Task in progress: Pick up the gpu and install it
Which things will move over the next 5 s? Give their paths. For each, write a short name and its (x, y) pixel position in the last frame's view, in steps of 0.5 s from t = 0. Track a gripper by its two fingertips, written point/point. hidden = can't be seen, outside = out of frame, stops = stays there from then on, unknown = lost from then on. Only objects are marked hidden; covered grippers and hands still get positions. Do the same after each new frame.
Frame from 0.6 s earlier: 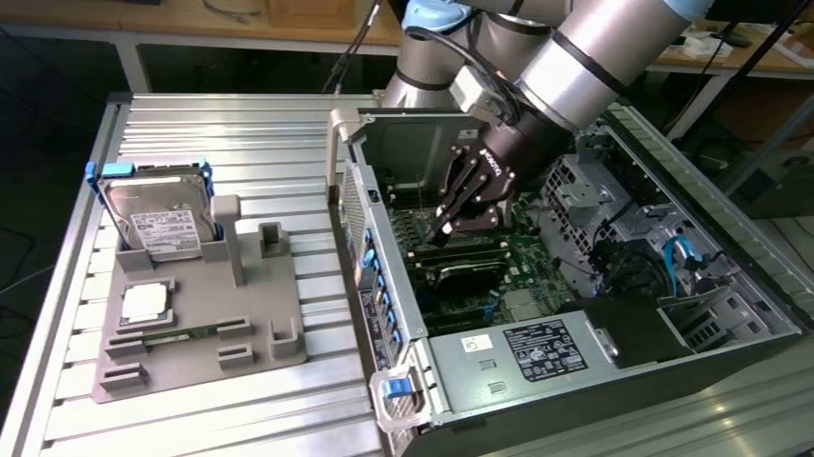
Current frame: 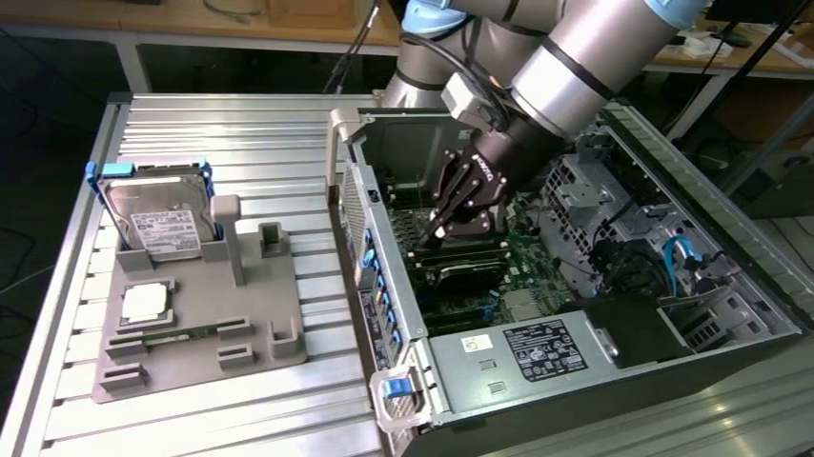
gripper: (425, 243)/(425, 243) (408, 246)/(408, 246) (404, 247)/(404, 248) (402, 246)/(402, 246) (402, 245)/(403, 245) (399, 246)/(399, 247) stops

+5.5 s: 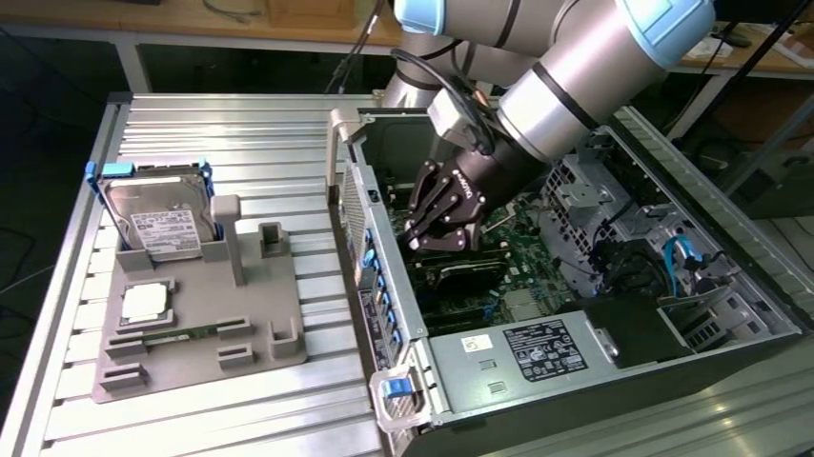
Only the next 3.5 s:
gripper: (398, 253)/(398, 254) (398, 254)/(398, 255) (396, 255)/(397, 256) (396, 255)/(396, 256) (396, 257)/(396, 257) (395, 258)/(396, 259) (404, 257)/(404, 258) (415, 256)/(415, 256)

